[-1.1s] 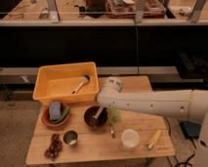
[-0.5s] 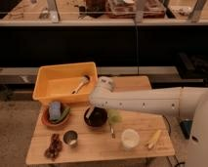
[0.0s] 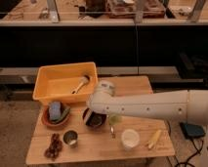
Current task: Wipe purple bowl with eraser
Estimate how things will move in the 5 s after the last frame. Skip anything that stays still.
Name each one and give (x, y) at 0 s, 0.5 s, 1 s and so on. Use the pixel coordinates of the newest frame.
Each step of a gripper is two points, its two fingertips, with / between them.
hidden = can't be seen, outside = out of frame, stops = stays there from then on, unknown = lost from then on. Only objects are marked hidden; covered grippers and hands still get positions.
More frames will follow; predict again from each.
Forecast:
eraser: (90, 117) (95, 120) (101, 117) (97, 111) (96, 112) (96, 115) (96, 118) (101, 118) (102, 113) (94, 111) (90, 116)
robot's right gripper: (91, 106)/(90, 105) (97, 109)/(95, 108) (104, 107)/(102, 106) (98, 101)/(97, 100) (94, 99)/(93, 99) (92, 103)/(91, 102) (96, 107)/(95, 107) (104, 107)/(102, 107) (104, 102)/(103, 102) (95, 100)/(94, 100) (91, 105)/(90, 104)

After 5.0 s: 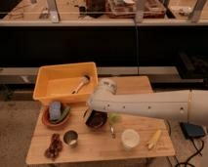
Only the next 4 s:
eraser: (90, 116) (97, 121) (104, 118) (100, 112) (94, 110) (91, 115) (95, 120) (101, 119) (104, 115)
robot's right gripper: (91, 105)/(90, 104) (98, 109)/(97, 109) (106, 107)/(104, 106) (103, 101)/(102, 101) (96, 99)/(95, 99) (91, 103)/(90, 102) (96, 110)/(95, 110) (104, 108)/(103, 107) (104, 104)/(103, 103)

